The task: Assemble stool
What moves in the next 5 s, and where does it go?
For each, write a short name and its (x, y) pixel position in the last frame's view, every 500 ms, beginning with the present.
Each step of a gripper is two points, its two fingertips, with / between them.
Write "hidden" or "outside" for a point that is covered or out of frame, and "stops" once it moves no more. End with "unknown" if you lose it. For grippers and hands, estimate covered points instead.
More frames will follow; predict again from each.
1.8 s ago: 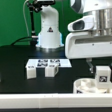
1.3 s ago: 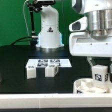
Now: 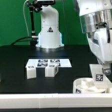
gripper: (104, 70)/(107, 73) (102, 65)/outside (99, 65)/outside (94, 63)/outside (92, 66)/outside (99, 68)/outside (102, 70)/(107, 63) (103, 72)/(100, 64) (100, 74)/(98, 68) (99, 73)/(98, 69) (97, 73)/(100, 70)

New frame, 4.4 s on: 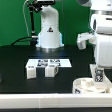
white stool leg: (99, 78) (98, 78) (99, 78) (101, 78) (102, 77) (101, 77) (102, 78) (103, 78) (103, 77) (102, 77) (100, 77)
round white stool seat: (89, 88) (89, 88) (89, 88) (89, 88) (89, 88) (89, 87) (89, 87) (89, 87) (89, 87) (88, 86) (87, 85)
gripper: (99, 73)/(98, 69) (97, 73)/(100, 69) (95, 73)/(103, 70) (98, 71)/(109, 71) (97, 70)/(110, 71) (98, 69)/(109, 72) (100, 70)/(108, 72) (104, 70)/(108, 72) (108, 70)/(106, 73) (109, 70)/(106, 73) (91, 62)/(95, 64)

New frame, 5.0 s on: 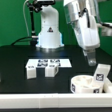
gripper: (91, 62)/(95, 64) (90, 62)/(94, 65) (67, 65)/(79, 68) (69, 65)/(81, 68) (59, 66)/(77, 68) (56, 67)/(77, 67) (39, 70)/(57, 71) (39, 70)/(57, 70) (39, 67)/(55, 68) (40, 66)/(56, 67) (42, 66)/(58, 67)

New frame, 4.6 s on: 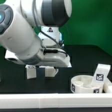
white stool leg: (52, 70) (52, 70) (52, 70) (52, 70) (54, 70) (55, 69) (57, 64) (60, 59) (62, 57) (64, 59) (65, 61)
gripper: (39, 66)/(55, 67) (43, 66)/(59, 67) (46, 69)/(62, 69) (46, 69)/(62, 70) (50, 69)/(58, 70) (50, 68)/(58, 68) (53, 55)/(62, 55) (53, 59)/(62, 59) (58, 52)/(68, 51) (58, 53)/(69, 52) (60, 52)/(72, 52)

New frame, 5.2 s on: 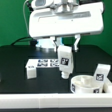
white stool leg: (65, 61) (68, 62) (71, 63) (74, 65) (76, 68) (77, 70) (77, 71) (76, 72) (75, 72) (74, 72) (74, 72)
gripper: (60, 53)/(72, 52) (63, 53)/(74, 52) (61, 54)/(72, 52) (69, 56)/(80, 55) (71, 59)/(82, 58) (72, 61)/(83, 60) (72, 64)/(82, 63) (70, 64)/(83, 63) (65, 64)/(86, 62) (60, 53)/(82, 50) (60, 53)/(82, 51)

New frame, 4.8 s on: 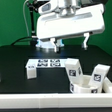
white stool leg: (99, 77) (99, 77) (99, 77) (99, 77) (99, 77) (99, 77) (99, 77) (99, 77) (98, 77) (98, 78) (99, 81)
round white stool seat: (86, 85) (86, 85) (86, 85) (86, 85) (86, 85) (86, 85) (86, 85) (86, 85) (85, 85) (86, 86) (89, 88)
white stool leg: (74, 72) (74, 72) (74, 72) (74, 72) (74, 72) (74, 72) (74, 72) (75, 72) (75, 72) (76, 72) (78, 72)
gripper: (60, 53)/(82, 50) (61, 55)/(83, 52) (63, 55)/(84, 51) (61, 58)/(82, 54) (60, 60)/(80, 55) (66, 63)/(80, 57) (69, 67)/(79, 60) (72, 68)/(79, 63) (72, 68)/(79, 64) (70, 68)/(80, 65) (73, 67)/(84, 67)

